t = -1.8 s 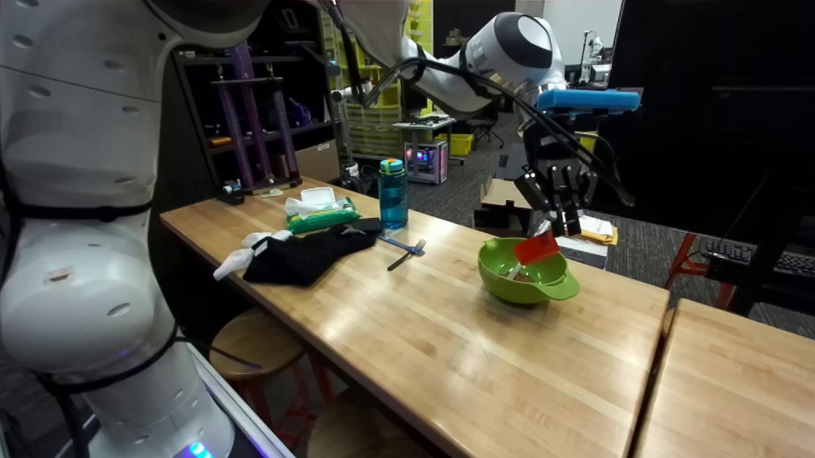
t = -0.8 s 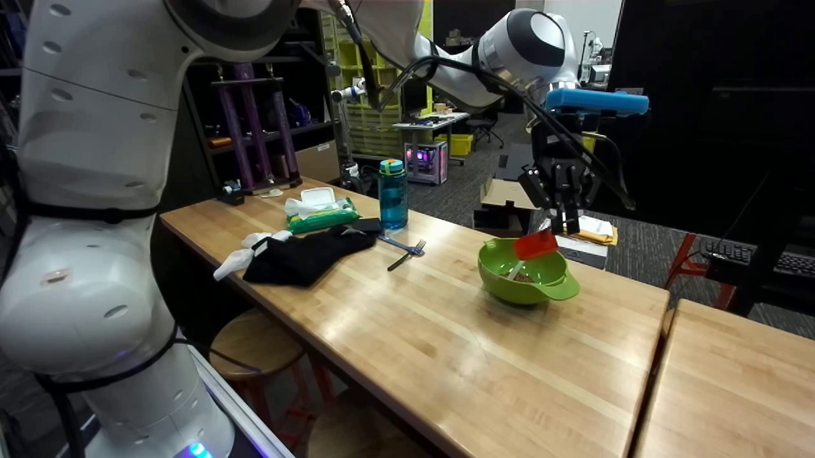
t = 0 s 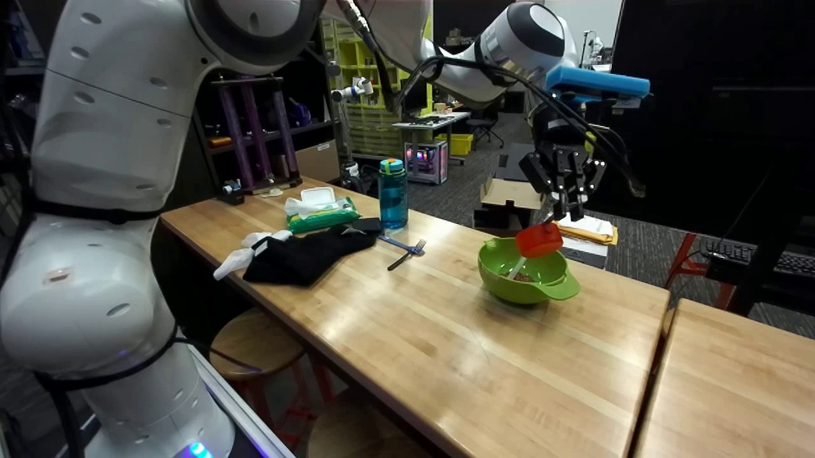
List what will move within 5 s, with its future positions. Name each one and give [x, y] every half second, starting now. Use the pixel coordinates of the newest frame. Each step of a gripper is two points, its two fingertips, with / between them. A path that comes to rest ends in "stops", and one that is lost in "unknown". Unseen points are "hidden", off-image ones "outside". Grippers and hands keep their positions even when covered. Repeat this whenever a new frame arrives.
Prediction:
red measuring cup: [541, 239] [543, 238] [544, 238] [541, 238] [536, 235] [534, 230] [529, 227] [526, 226] [527, 226] [542, 221] [551, 221]
gripper: [577, 219]/[564, 218] [577, 216]/[564, 214] [578, 215]/[565, 213] [577, 216]/[565, 214] [569, 210]/[557, 208] [569, 201]/[556, 197] [565, 198]/[553, 194] [562, 198]/[550, 194] [562, 198]/[550, 193] [579, 189]/[567, 187] [585, 193]/[574, 192]

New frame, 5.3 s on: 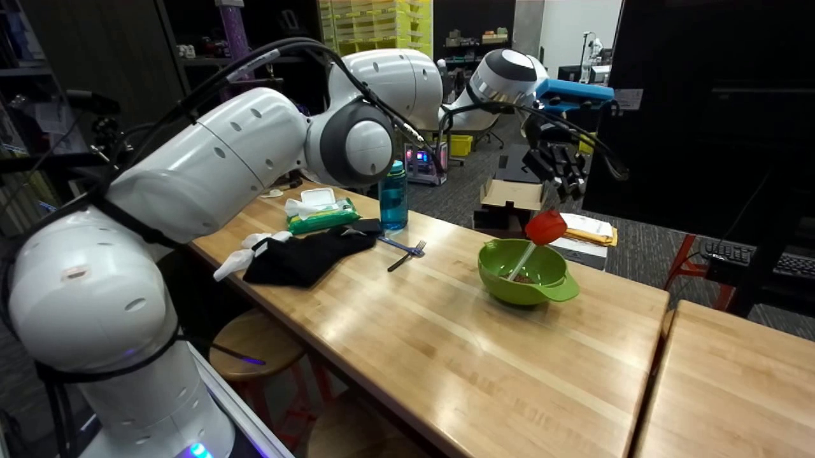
red measuring cup: [548, 225] [551, 217] [544, 211] [543, 204] [554, 195] [550, 189] [536, 185] [517, 184] [499, 186] [490, 185] [490, 185]
gripper: [578, 195]/[568, 195] [577, 183]/[567, 183] [570, 184]/[560, 186] [568, 189]/[559, 191] [580, 183]/[571, 187] [581, 181]/[573, 185] [563, 186]/[556, 189] [540, 189]/[533, 191] [521, 193]/[514, 194] [510, 194]/[504, 194] [509, 193]/[502, 194]

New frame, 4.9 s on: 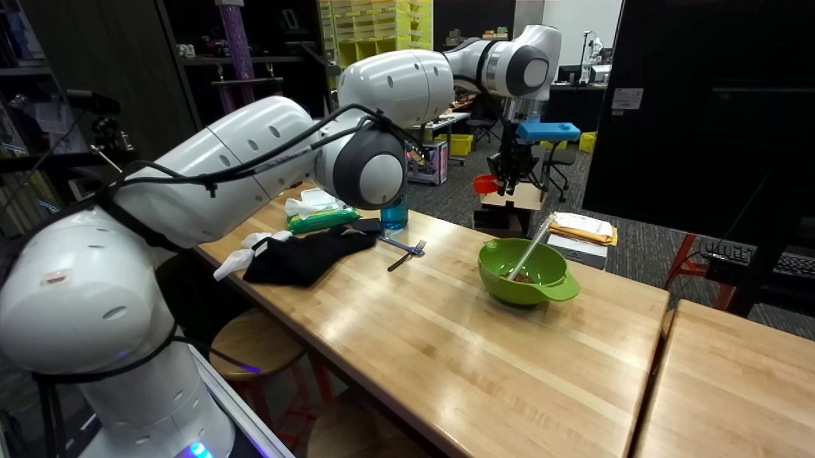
red measuring cup: [488, 184] [495, 185] [502, 186] [517, 181] [526, 178] [517, 183] [497, 197] [479, 207] [473, 213] [486, 212] [503, 206]
gripper: [508, 193]/[501, 194] [513, 194]/[505, 195] [517, 195]/[509, 195] [528, 190]/[520, 190] [533, 187]/[524, 187] [524, 191]/[516, 191] [511, 202]/[502, 202] [499, 212]/[492, 210] [502, 217]/[495, 214] [522, 214]/[516, 210] [545, 211]/[538, 206]

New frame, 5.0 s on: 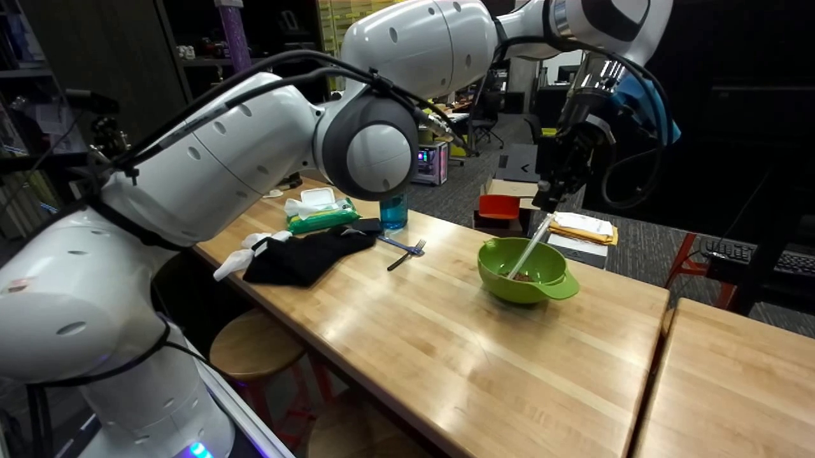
red measuring cup: [503, 206] [509, 200] [523, 206] [537, 217] [550, 227] [552, 239] [548, 245] [539, 244] [528, 238] [516, 233] [514, 232]
gripper: [545, 211]/[538, 206] [551, 214]/[544, 209] [569, 224]/[562, 219] [608, 230]/[600, 226] [606, 228]/[598, 225] [590, 234]/[580, 232] [582, 235]/[572, 233] [568, 217]/[557, 215] [540, 199]/[529, 196] [530, 190]/[517, 186] [532, 190]/[519, 188]

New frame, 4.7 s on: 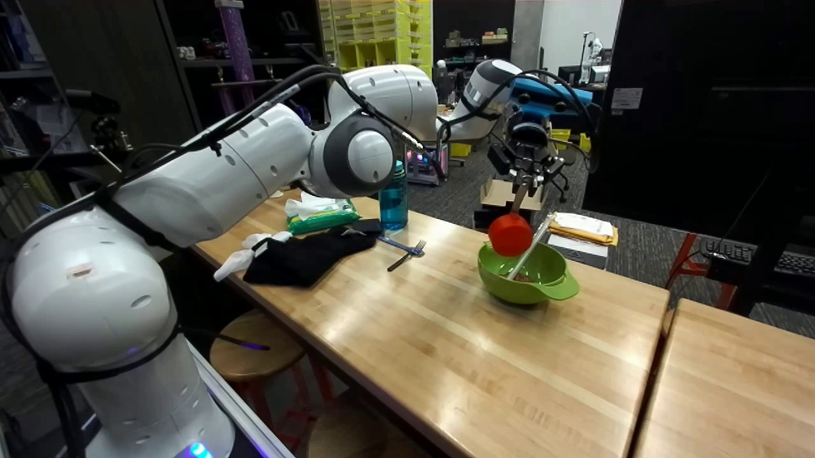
red measuring cup: [512, 232] [515, 233] [518, 234] [523, 234] [535, 232] [540, 234] [526, 240] [520, 225] [512, 207] [484, 204] [467, 208]
clear plastic spoon: [528, 251] [528, 251] [528, 251] [528, 251] [528, 251] [528, 251] [529, 250] [536, 249] [545, 272] [548, 280] [548, 280]
gripper: [530, 190]/[517, 187] [532, 190]/[519, 188] [532, 190]/[519, 188] [535, 188]/[521, 186] [541, 182]/[527, 181] [555, 195]/[541, 195] [533, 223]/[522, 222] [529, 219]/[519, 219] [522, 205]/[514, 206] [497, 208]/[490, 208] [482, 214]/[475, 213]

